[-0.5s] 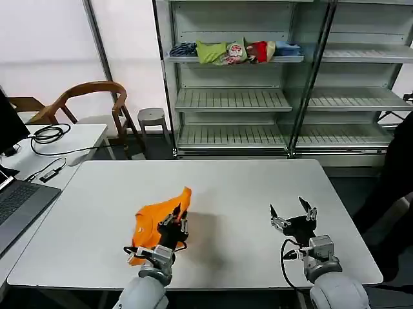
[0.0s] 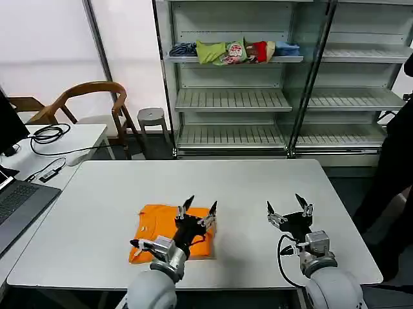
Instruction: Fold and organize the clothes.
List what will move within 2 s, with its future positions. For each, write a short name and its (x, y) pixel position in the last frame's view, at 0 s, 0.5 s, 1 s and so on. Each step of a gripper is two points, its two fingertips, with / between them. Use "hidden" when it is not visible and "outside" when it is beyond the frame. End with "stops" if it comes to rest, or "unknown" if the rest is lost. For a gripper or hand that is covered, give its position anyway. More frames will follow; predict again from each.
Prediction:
robot's left gripper: (196, 201)/(219, 207) (131, 181)/(156, 185) (88, 182)/(114, 187) (82, 182)/(108, 188) (76, 183)/(101, 188)
robot's right gripper: (268, 200)/(292, 193) (260, 192)/(284, 186) (253, 188)/(276, 182) (253, 185)/(276, 179) (253, 184)/(276, 177)

